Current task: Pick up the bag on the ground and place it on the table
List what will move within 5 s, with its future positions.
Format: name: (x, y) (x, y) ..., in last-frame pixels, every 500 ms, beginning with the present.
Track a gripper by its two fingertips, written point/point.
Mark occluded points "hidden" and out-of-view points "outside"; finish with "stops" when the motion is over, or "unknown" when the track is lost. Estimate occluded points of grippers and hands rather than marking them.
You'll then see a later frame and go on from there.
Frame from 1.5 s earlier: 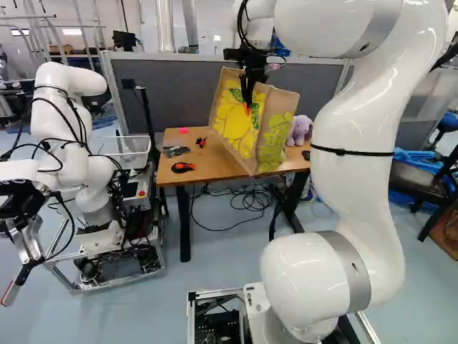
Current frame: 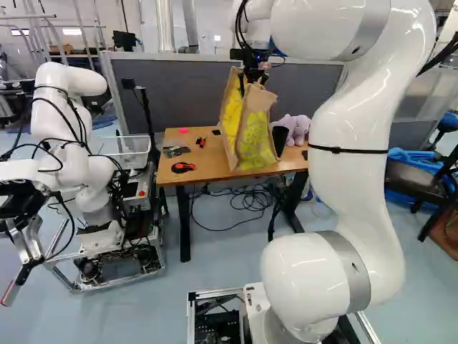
yellow lemon-print tote bag: (248, 122) (245, 125) (243, 127) (241, 130) (241, 132) stops
robot's right gripper: (248, 114)/(249, 114) (246, 114)/(247, 114) (244, 119)/(245, 119) (242, 125)/(243, 125) (241, 128)/(242, 128) (232, 125)/(251, 126) (229, 118)/(255, 119) (230, 111)/(256, 112) (230, 103)/(257, 104) (230, 98)/(258, 100) (230, 98)/(258, 100)

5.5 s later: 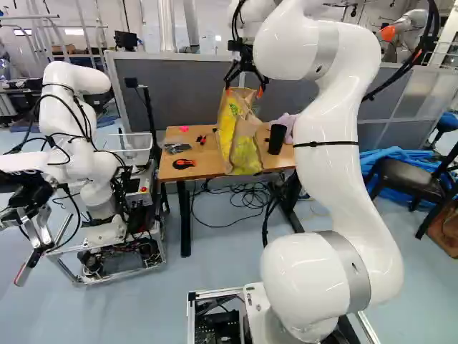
yellow lemon-print tote bag: (239, 132) (237, 127) (235, 122) (233, 117) (231, 112) (229, 109) stops

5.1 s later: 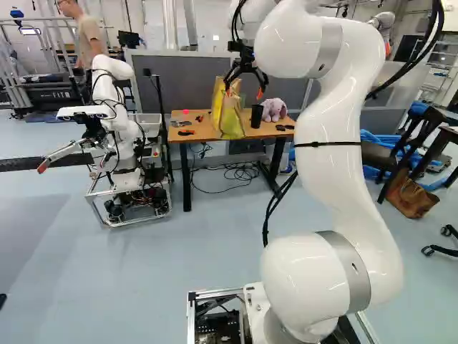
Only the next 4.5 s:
robot's right gripper: (230, 99)/(258, 100) (230, 101)/(257, 103) (230, 105)/(256, 106) (230, 110)/(256, 111) (230, 118)/(256, 118) (232, 126)/(258, 127) (233, 135)/(261, 135) (235, 143)/(263, 143) (236, 150)/(266, 149) (237, 154)/(268, 153)

